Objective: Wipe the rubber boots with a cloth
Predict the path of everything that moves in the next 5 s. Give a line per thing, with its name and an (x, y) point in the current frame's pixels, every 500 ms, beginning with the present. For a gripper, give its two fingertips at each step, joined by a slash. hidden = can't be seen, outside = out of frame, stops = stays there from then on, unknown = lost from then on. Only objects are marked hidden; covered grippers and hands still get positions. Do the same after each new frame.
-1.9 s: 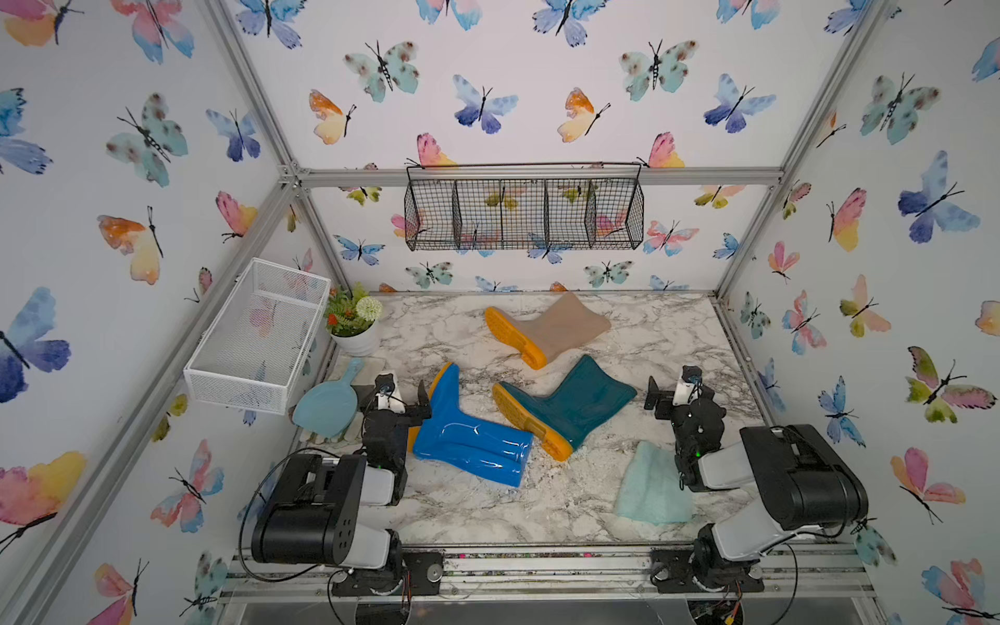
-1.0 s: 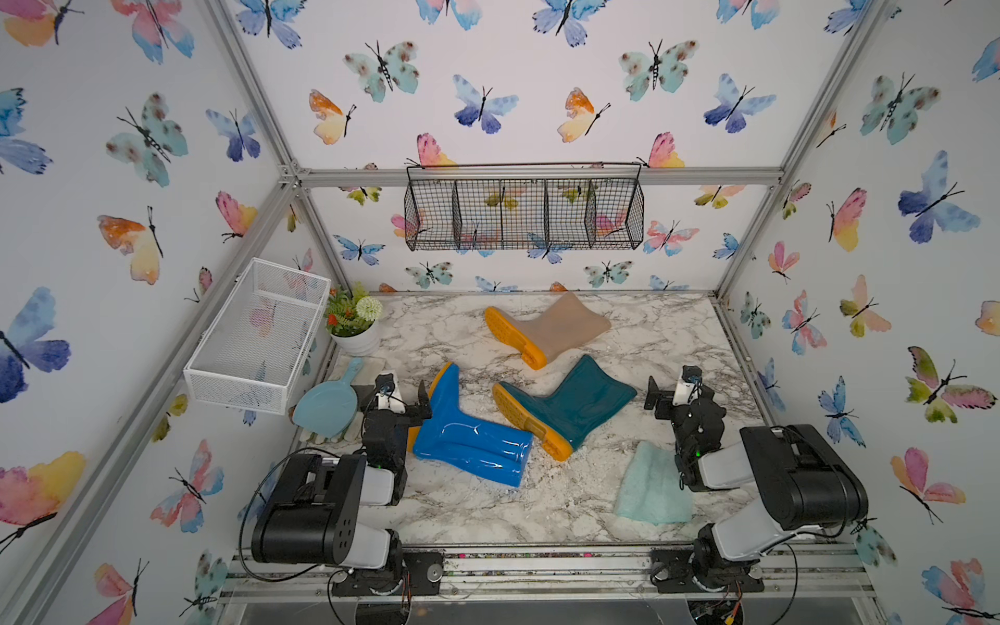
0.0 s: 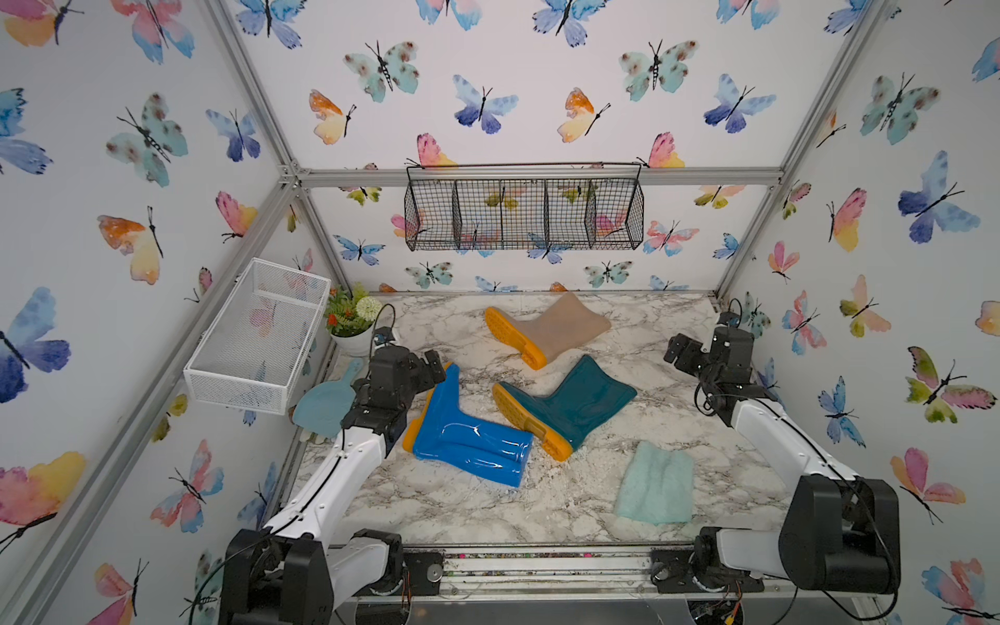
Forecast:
mint green cloth: (655, 483) (655, 483) (652, 485) (640, 456) (611, 409) (596, 400) (595, 406) (593, 418) (598, 418) (578, 397) (569, 392)
robot's left gripper: (397, 368)/(436, 354) (487, 412)/(521, 401) (519, 414)/(548, 404) (524, 390)/(544, 390) (521, 410)/(549, 403) (533, 413)/(553, 407) (535, 406)/(547, 406) (537, 410)/(548, 409) (535, 410)/(557, 411) (511, 394)/(535, 392) (531, 408)/(547, 404)
robot's right gripper: (672, 340)/(707, 355) (653, 422)/(691, 445) (623, 469)/(662, 489) (640, 451)/(642, 452) (610, 397)/(612, 397) (590, 406)/(626, 406) (588, 406)/(616, 408) (574, 407)/(605, 417) (593, 418)/(596, 419) (573, 386)/(576, 386) (554, 393)/(569, 394)

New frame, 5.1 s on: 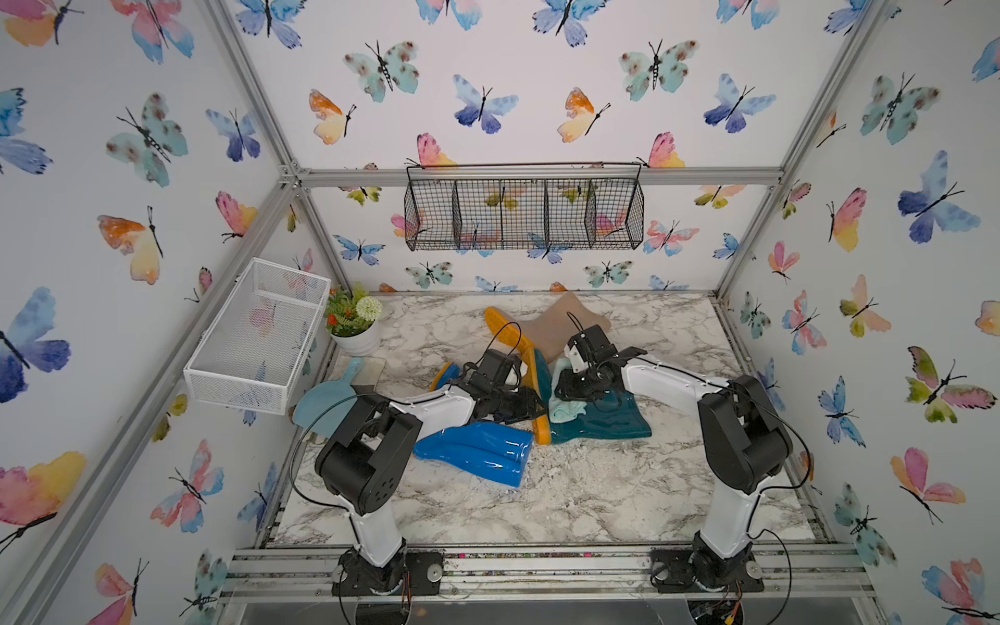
mint green cloth: (569, 392) (580, 411) (576, 403) (575, 395) (575, 387) (574, 398) (601, 405) (611, 405) (617, 404) (623, 403) (599, 409)
robot's right gripper: (554, 395)/(567, 396) (575, 411)/(577, 411) (560, 399)/(563, 399) (573, 412)/(575, 412) (568, 383)/(571, 383) (560, 400)/(562, 400) (608, 406)/(611, 406) (562, 398)/(565, 397) (577, 399)/(580, 399) (615, 402)/(618, 403) (551, 413)/(554, 412)

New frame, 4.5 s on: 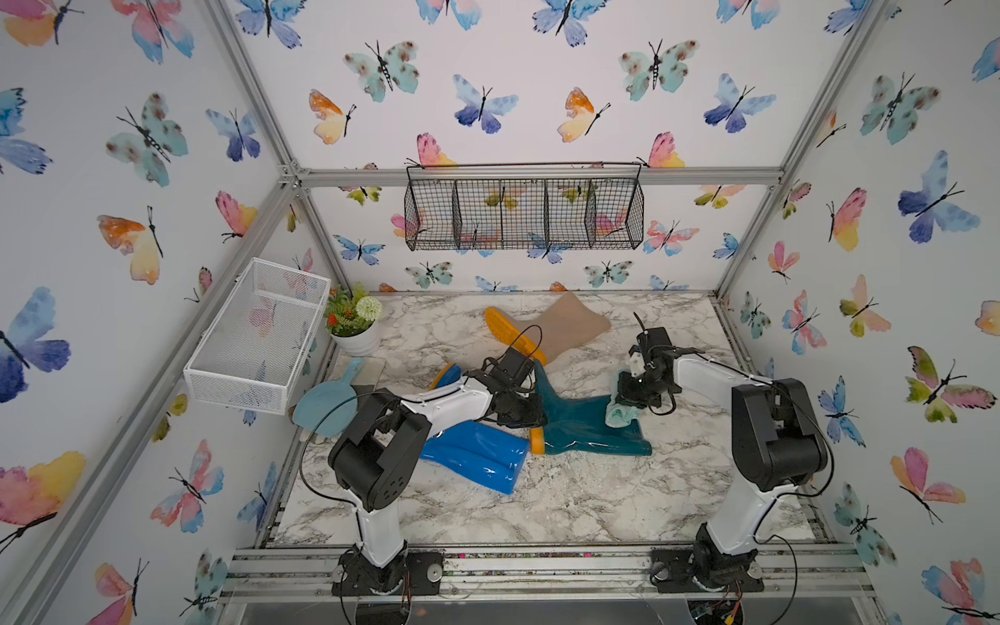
mint green cloth: (623, 403) (599, 409) (575, 414) (614, 411) (609, 416) (604, 420) (596, 427) (578, 443) (591, 454) (583, 464) (598, 465)
robot's right gripper: (615, 402)/(618, 403) (551, 413)/(554, 412) (590, 418)/(593, 418) (620, 413)/(623, 413) (573, 423)/(576, 423) (570, 429)/(573, 429) (604, 428)/(606, 429) (573, 444)/(576, 443) (555, 460)/(558, 459) (598, 469)/(601, 469) (547, 476)/(550, 476)

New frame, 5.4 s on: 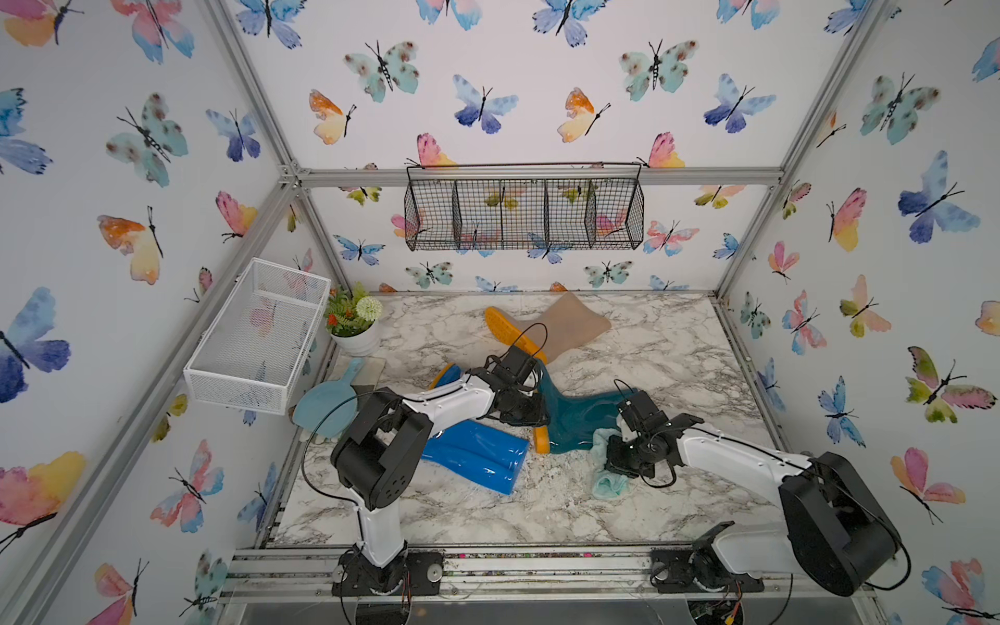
mint green cloth: (611, 466) (634, 459) (592, 456) (583, 398) (579, 378) (574, 393) (559, 372) (564, 383) (568, 395) (572, 406) (571, 416)
robot's right gripper: (608, 467)/(611, 468) (633, 465)/(636, 466) (581, 458)/(584, 459) (591, 391)/(594, 392) (562, 367)/(564, 368) (577, 418)/(580, 419) (548, 374)/(550, 375) (562, 427)/(564, 428) (542, 390)/(544, 391) (560, 409)/(563, 410) (545, 376)/(547, 377)

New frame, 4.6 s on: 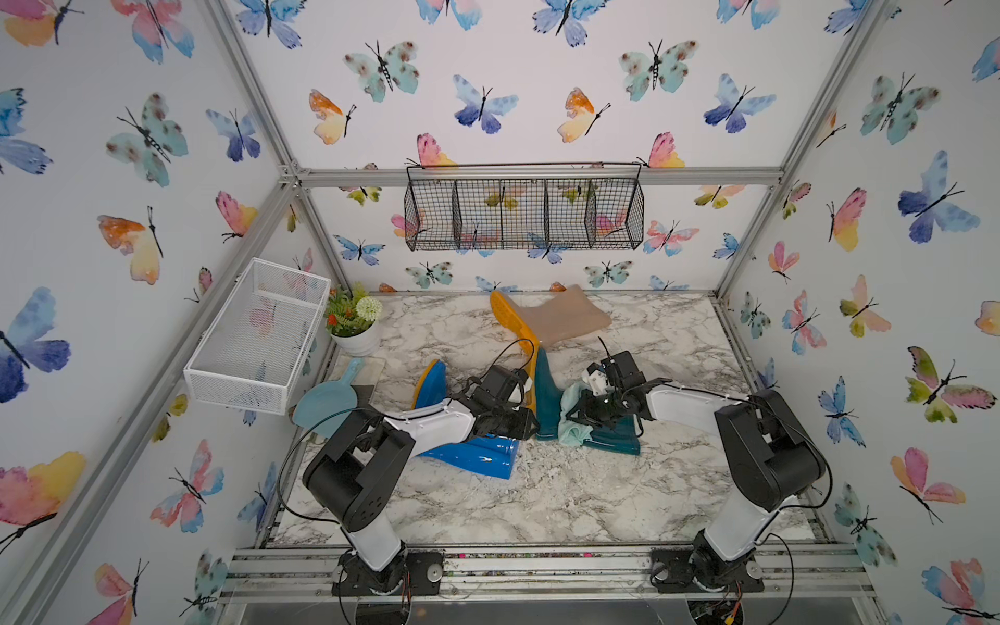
mint green cloth: (577, 416) (569, 416) (562, 417) (560, 414) (560, 411) (560, 406) (575, 380) (641, 387) (670, 397) (684, 425) (682, 423)
robot's left gripper: (527, 426)/(537, 428) (527, 425)/(535, 427) (527, 429)/(536, 431) (522, 421)/(530, 423) (525, 425)/(533, 427) (526, 431)/(534, 434) (524, 430)/(533, 432) (522, 421)/(539, 427) (583, 416)/(603, 439) (617, 447)/(629, 480) (626, 457)/(627, 459)
robot's right gripper: (566, 419)/(568, 420) (532, 350)/(534, 351) (548, 407)/(550, 407) (534, 395)/(537, 396) (534, 364)/(537, 365) (546, 401)/(549, 402) (572, 390)/(575, 392) (646, 386)/(648, 388) (676, 392)/(679, 394) (688, 418)/(690, 421) (682, 416)/(684, 418)

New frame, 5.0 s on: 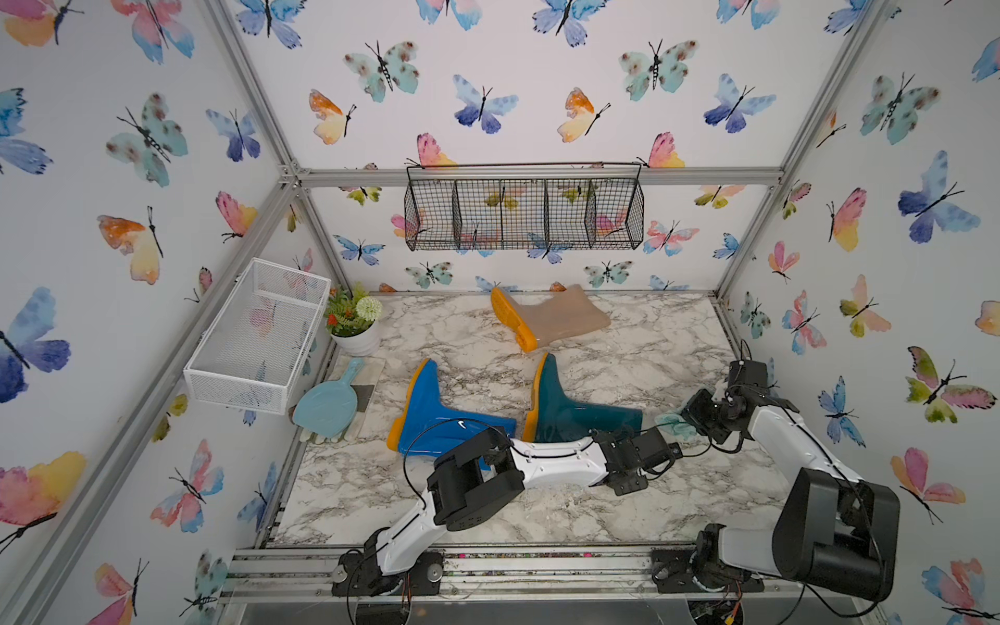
teal rubber boot: (578, 420) (622, 395) (666, 370) (615, 377) (588, 378) (581, 383) (582, 384) (586, 391) (587, 399) (587, 408) (582, 393)
mint green cloth: (681, 423) (685, 420) (689, 417) (688, 406) (683, 395) (656, 392) (642, 385) (635, 385) (609, 378) (583, 372) (576, 364)
robot's left gripper: (626, 461)/(627, 462) (598, 317)/(599, 318) (625, 332)/(627, 333) (540, 384)/(542, 383) (535, 399)/(549, 391) (500, 374)/(516, 366) (522, 379)/(527, 375) (532, 398)/(532, 397) (519, 422)/(531, 414) (522, 422)/(533, 412) (532, 390)/(533, 389)
robot's right gripper: (683, 416)/(685, 418) (674, 420)/(676, 423) (690, 413)/(693, 415) (685, 415)/(688, 418) (685, 395)/(687, 397) (647, 388)/(650, 389) (637, 386)/(640, 388) (636, 382)/(639, 384) (596, 378)/(599, 379) (571, 373)/(574, 373) (569, 361)/(571, 362)

